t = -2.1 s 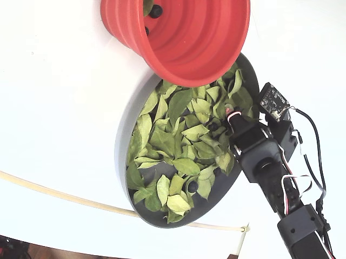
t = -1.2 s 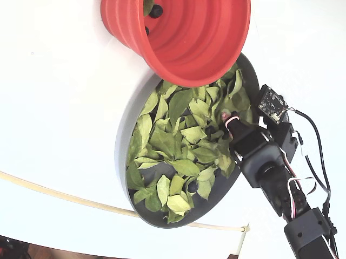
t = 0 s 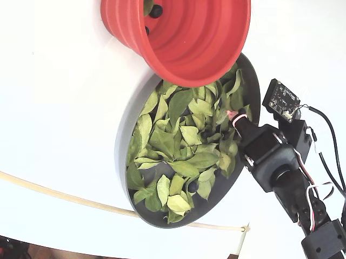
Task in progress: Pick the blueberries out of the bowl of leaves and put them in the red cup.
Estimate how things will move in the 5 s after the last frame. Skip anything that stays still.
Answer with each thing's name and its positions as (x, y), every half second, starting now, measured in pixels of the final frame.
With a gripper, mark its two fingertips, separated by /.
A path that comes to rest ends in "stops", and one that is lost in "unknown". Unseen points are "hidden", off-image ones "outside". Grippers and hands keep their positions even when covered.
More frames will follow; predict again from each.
gripper: (238, 119)/(238, 119) (246, 114)/(246, 114) (255, 105)/(254, 104) (260, 115)/(257, 110) (254, 116)/(251, 111) (239, 118)/(236, 112) (239, 110)/(237, 104) (234, 107)/(231, 99) (230, 103)/(227, 95) (226, 98)/(223, 90) (227, 97)/(225, 91)

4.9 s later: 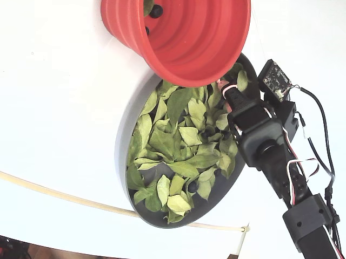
gripper: (227, 97)/(224, 90) (226, 101)/(225, 97) (224, 101)/(223, 99) (224, 102)/(223, 100) (225, 106)/(224, 104) (233, 109)/(232, 107) (241, 106)/(240, 104) (249, 101)/(248, 98) (256, 94)/(255, 92) (268, 82)/(266, 80) (277, 74)/(276, 71)

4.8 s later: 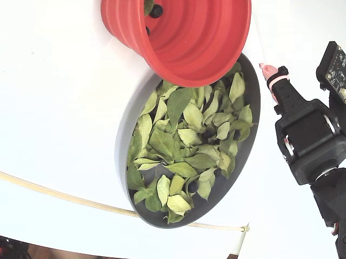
gripper: (274, 77)/(273, 75) (266, 65)/(264, 63) (269, 48)/(268, 45) (260, 39)/(259, 37) (249, 48)/(243, 37) (256, 76)/(252, 67) (253, 95)/(249, 86) (250, 117)/(246, 109) (262, 134)/(259, 127) (245, 164)/(242, 158) (239, 181)/(236, 175)

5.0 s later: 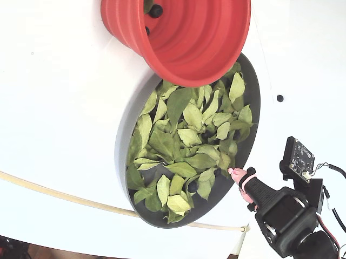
gripper: (239, 181)/(236, 175) (239, 197)/(235, 191) (239, 203)/(236, 197) (224, 206)/(220, 200) (212, 207)/(209, 201) (208, 203)/(204, 197) (202, 202)/(198, 195) (199, 196)/(195, 190) (197, 193)/(193, 185) (194, 191)/(190, 184) (188, 197)/(185, 192)

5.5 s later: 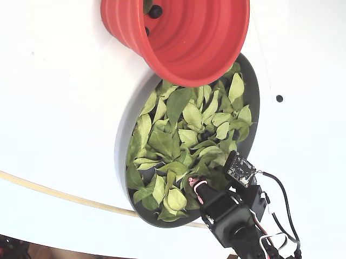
gripper: (184, 200)/(182, 198) (182, 199)/(180, 197) (189, 193)/(187, 191) (198, 189)/(196, 186) (211, 186)/(210, 184) (217, 180)/(215, 178) (221, 168)/(219, 165) (229, 148)/(227, 145) (227, 133)/(225, 131) (246, 106)/(244, 103) (252, 87)/(249, 84)

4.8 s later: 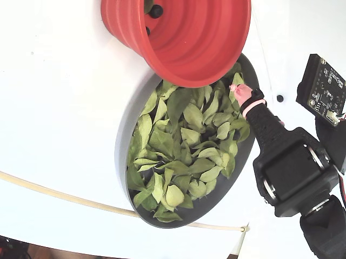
dark blueberry: hidden (253, 71) (261, 49) (201, 35) (154, 24) stops
gripper: (249, 95)/(246, 92) (257, 73)/(254, 70) (266, 51)/(263, 48) (252, 50)/(242, 40) (260, 71)/(252, 62) (258, 99)/(252, 90) (258, 117)/(253, 109) (264, 136)/(260, 128) (263, 149)/(259, 142) (247, 165)/(243, 158) (242, 166)/(238, 159)

